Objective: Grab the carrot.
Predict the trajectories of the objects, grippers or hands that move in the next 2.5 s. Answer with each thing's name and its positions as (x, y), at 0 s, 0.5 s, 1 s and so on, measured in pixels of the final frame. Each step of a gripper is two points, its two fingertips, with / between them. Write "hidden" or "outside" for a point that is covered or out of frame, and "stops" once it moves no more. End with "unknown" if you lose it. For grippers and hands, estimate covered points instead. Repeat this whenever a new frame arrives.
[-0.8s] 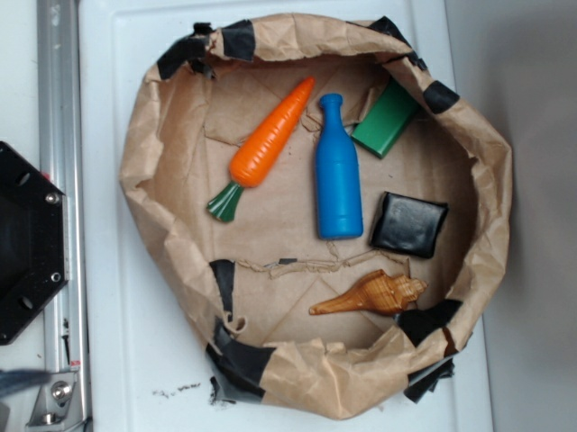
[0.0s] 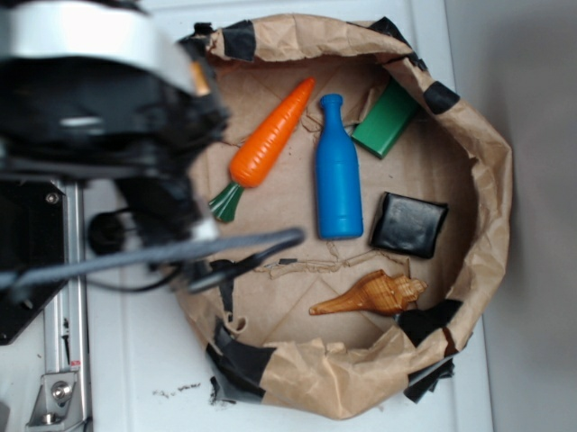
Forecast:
orange toy carrot: (265, 146) (268, 144) (271, 142) (285, 142) (297, 162) (326, 176)
black robot gripper: (144, 104)/(153, 187) (193, 106)/(213, 172) (243, 109)/(272, 157) (283, 114)/(309, 149) (306, 128)/(323, 172) (343, 144)/(354, 198)

